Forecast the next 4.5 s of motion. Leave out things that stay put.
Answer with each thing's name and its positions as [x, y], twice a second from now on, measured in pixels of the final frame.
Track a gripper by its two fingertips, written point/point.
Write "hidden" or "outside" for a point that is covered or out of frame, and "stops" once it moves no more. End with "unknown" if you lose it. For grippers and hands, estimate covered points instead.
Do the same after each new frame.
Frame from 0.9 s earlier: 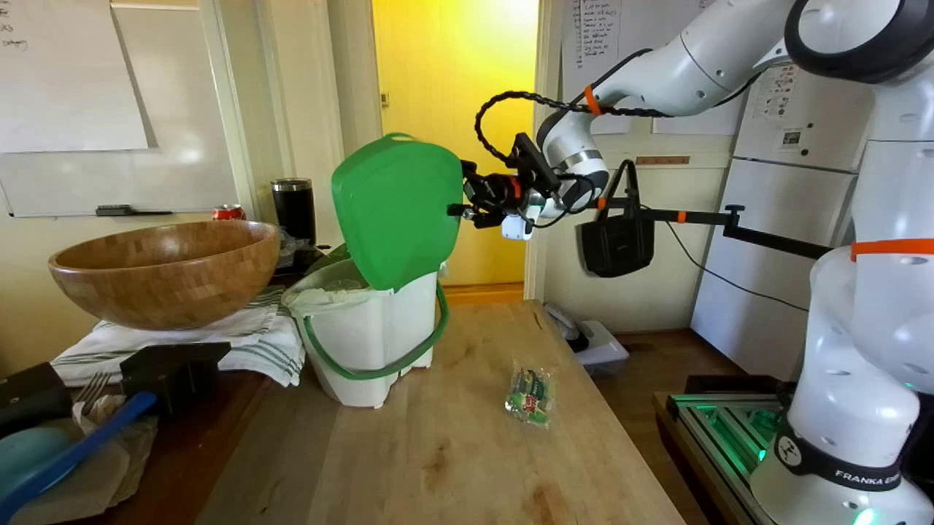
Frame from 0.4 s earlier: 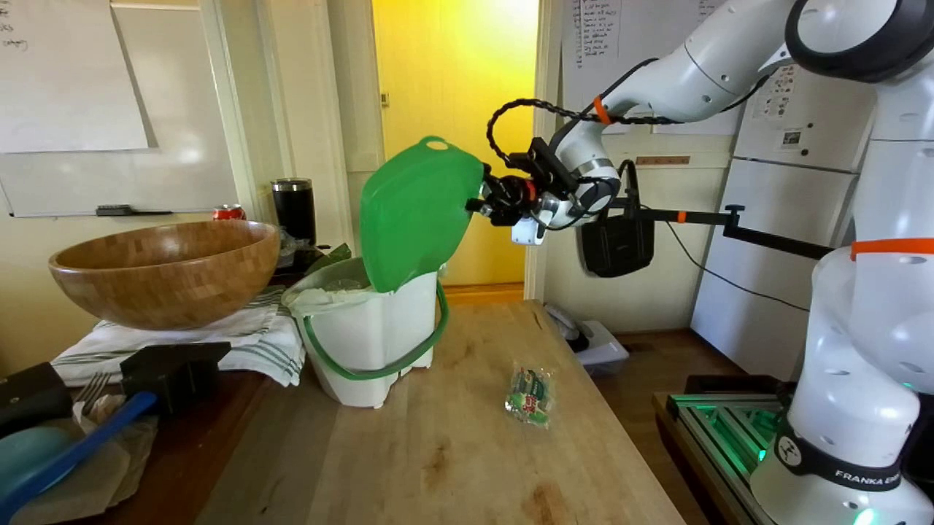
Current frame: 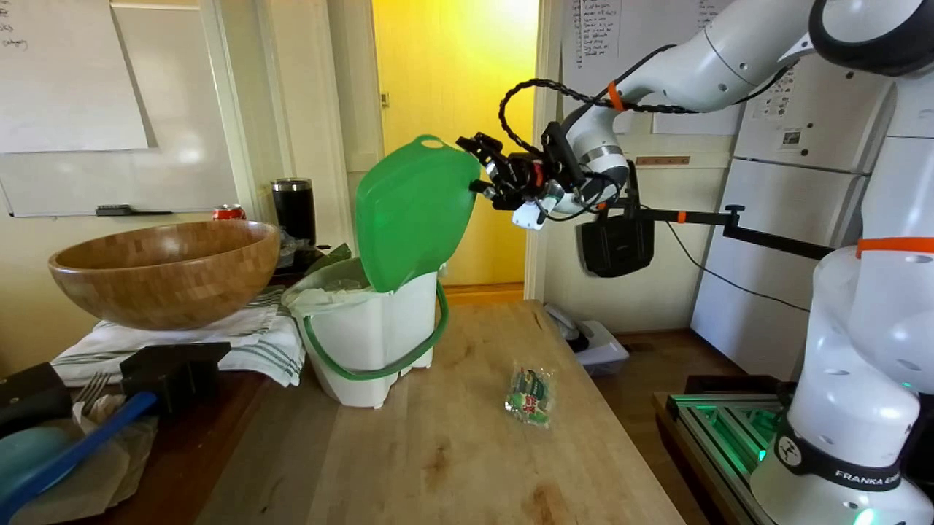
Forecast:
green bin lid: [414, 211] [403, 210] [385, 211] [387, 208] [386, 206] [385, 205] [382, 204] [380, 216] [365, 236] [365, 264]
gripper: [472, 186]/[457, 146] [451, 189]/[440, 138] [426, 203]/[413, 144] [424, 192]/[415, 134] [418, 192]/[408, 161] [408, 186]/[407, 183] [406, 179]/[405, 177] [398, 174]/[397, 173] [391, 181]/[390, 179] [399, 189]/[388, 181]

